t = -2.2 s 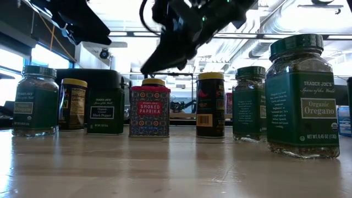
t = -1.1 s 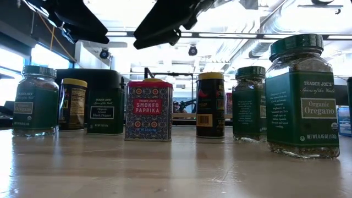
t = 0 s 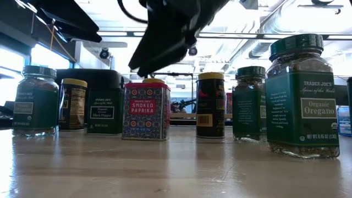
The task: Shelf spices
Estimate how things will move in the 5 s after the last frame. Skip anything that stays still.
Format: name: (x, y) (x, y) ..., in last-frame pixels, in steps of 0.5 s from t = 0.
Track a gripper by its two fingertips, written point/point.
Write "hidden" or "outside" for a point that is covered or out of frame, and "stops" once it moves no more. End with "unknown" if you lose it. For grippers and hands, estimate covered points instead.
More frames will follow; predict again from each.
smoked paprika tin: (146, 112) (142, 111) (145, 111) (148, 112) (149, 112) (149, 102) (181, 76) (233, 74) (237, 97) hidden hidden
robot's left gripper: (102, 39)/(99, 31) (102, 39)/(99, 31) (102, 39)/(99, 31) (102, 39)/(100, 30) (103, 39)/(100, 30) (103, 39)/(100, 30) (103, 38)/(100, 30) (105, 35)/(102, 26) (107, 31)/(105, 22) stops
robot's right gripper: (129, 68)/(138, 75) (129, 91)/(140, 94) (135, 79)/(146, 85) (134, 86)/(146, 91) (136, 84)/(150, 89) (137, 97)/(149, 99) (174, 12)/(175, 21) (232, 74)/(231, 75) (238, 96)/(236, 95) (237, 90)/(235, 86) (244, 91)/(242, 91)

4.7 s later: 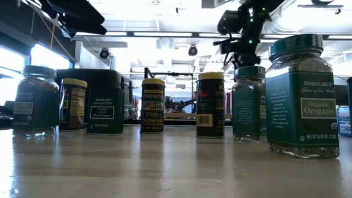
smoked paprika tin: hidden hidden hidden hidden hidden hidden hidden hidden hidden (82, 99) (125, 109)
robot's left gripper: (107, 31)/(105, 21) (106, 31)/(104, 21) (106, 31)/(103, 21) (96, 40)/(92, 29) outside outside outside outside (19, 24)/(20, 12) (96, 96)/(88, 92) (135, 71)/(123, 62)
robot's right gripper: (238, 86)/(235, 82) (245, 100)/(244, 100) (242, 101)/(242, 100) (225, 67)/(225, 67) (212, 19)/(212, 19) (222, 23)/(222, 23) (222, 23)/(222, 23) (224, 19)/(224, 19) outside outside outside

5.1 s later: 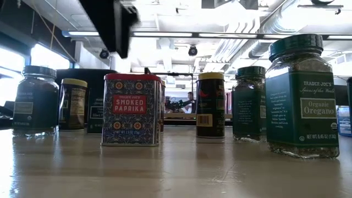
smoked paprika tin: (131, 110) (131, 110) (131, 110) (131, 110) (159, 81) (206, 34) hidden hidden hidden hidden hidden
robot's left gripper: (125, 56)/(113, 50) (81, 40)/(72, 21) (80, 46)/(73, 31) (80, 46)/(72, 30) (87, 38)/(83, 20) (97, 26)/(101, 11) (113, 35)/(117, 23) (117, 40)/(121, 28) (119, 37)/(123, 23) stops
robot's right gripper: outside outside/(145, 5) (109, 18)/(119, 41) (120, 80)/(131, 85) (117, 83)/(123, 88) (201, 22)/(197, 27) (241, 93)/(237, 92) (243, 98)/(240, 96) (242, 92)/(237, 89) (260, 92)/(255, 92) (254, 102)/(254, 101)

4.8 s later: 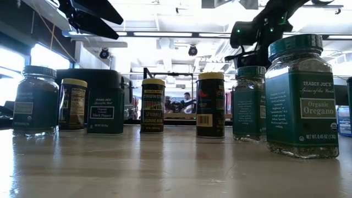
green oregano jar: (250, 104) (250, 104) (250, 104) (250, 104) (250, 104) (250, 104) (232, 73) (219, 53) hidden hidden hidden
robot's right gripper: (256, 102)/(255, 102) (252, 101)/(252, 101) (243, 72)/(242, 72) (249, 24)/(243, 31) (266, 59)/(231, 71) (263, 86)/(235, 89) (257, 56)/(241, 64) (215, 57)/(212, 58) (212, 89)/(211, 89) (215, 91)/(215, 91) (215, 91)/(215, 91)

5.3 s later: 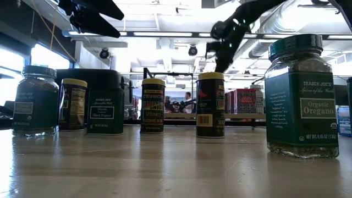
robot's right gripper: (213, 78)/(213, 79) (220, 23)/(216, 30) outside outside/(254, 28) (304, 44)/(258, 64) (294, 58)/(264, 71) (235, 18)/(226, 24) (218, 75)/(215, 75) (217, 84)/(215, 84) (215, 83)/(214, 81) (214, 73)/(211, 72)

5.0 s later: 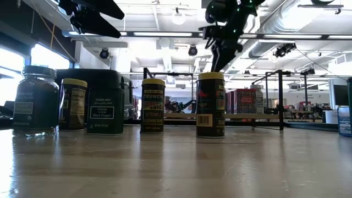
green oregano jar: (36, 101) (36, 101) (36, 101) (36, 101) (36, 101) (36, 101) (36, 101) (37, 100) (38, 99) (62, 97) (178, 92)
robot's left gripper: (122, 35)/(125, 18) (122, 35)/(125, 18) (122, 35)/(125, 18) (122, 35)/(125, 18) (122, 35)/(125, 18) (122, 35)/(125, 19) (68, 48)/(45, 29) (52, 78)/(22, 71) (58, 87)/(31, 80) (76, 78)/(60, 64) (184, 75)/(183, 64)
robot's right gripper: (214, 73)/(211, 72) (215, 75)/(215, 75) (215, 83)/(215, 83) (216, 84)/(216, 84) (216, 82)/(216, 82) (214, 34)/(214, 34) (209, 17)/(209, 17) (203, 21)/(203, 21) (203, 13)/(203, 13) outside outside

